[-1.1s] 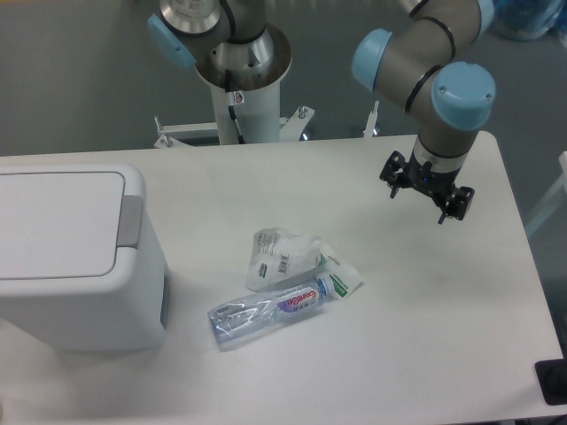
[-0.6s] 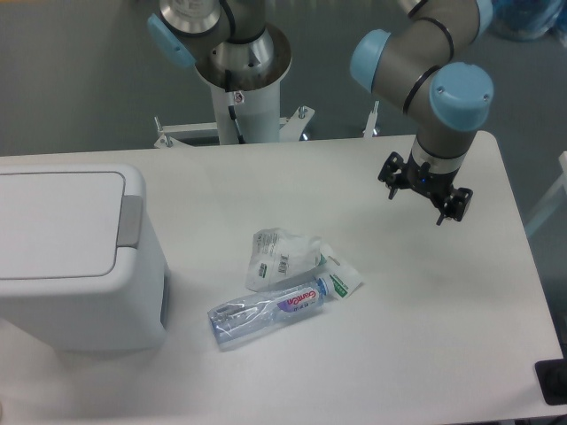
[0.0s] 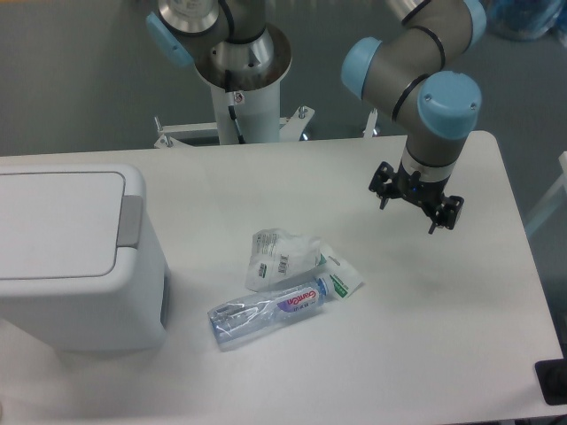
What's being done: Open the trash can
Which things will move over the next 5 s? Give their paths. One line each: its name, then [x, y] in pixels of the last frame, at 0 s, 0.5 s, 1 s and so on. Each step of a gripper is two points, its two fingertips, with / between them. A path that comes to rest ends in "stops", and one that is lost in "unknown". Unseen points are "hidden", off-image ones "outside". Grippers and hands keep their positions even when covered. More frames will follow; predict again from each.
gripper: [430, 235]/[384, 213] [412, 227]/[364, 205] [327, 229]/[274, 205] [249, 219]/[192, 194] [233, 228]/[169, 207] [206, 242]/[140, 220] [202, 252]/[138, 231] [204, 257]/[141, 236] [204, 255]/[140, 237] [195, 254]/[131, 237] [195, 254]/[132, 237]

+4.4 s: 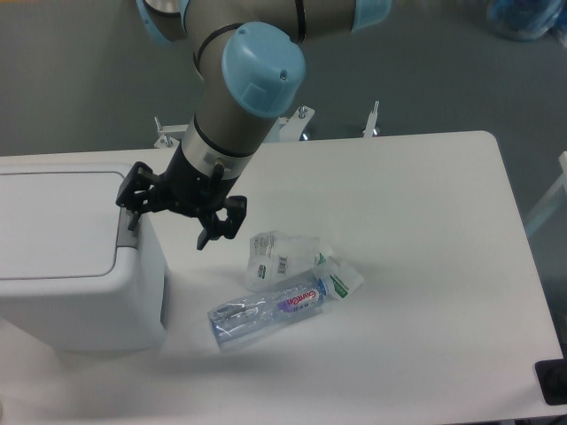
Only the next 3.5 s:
gripper: [196, 254]/[132, 237] [194, 254]/[131, 236] [196, 254]/[133, 237] [196, 257]/[133, 240] [198, 252]/[133, 234] [268, 261]/[200, 246] [366, 243]/[302, 234] [419, 242]/[364, 221]

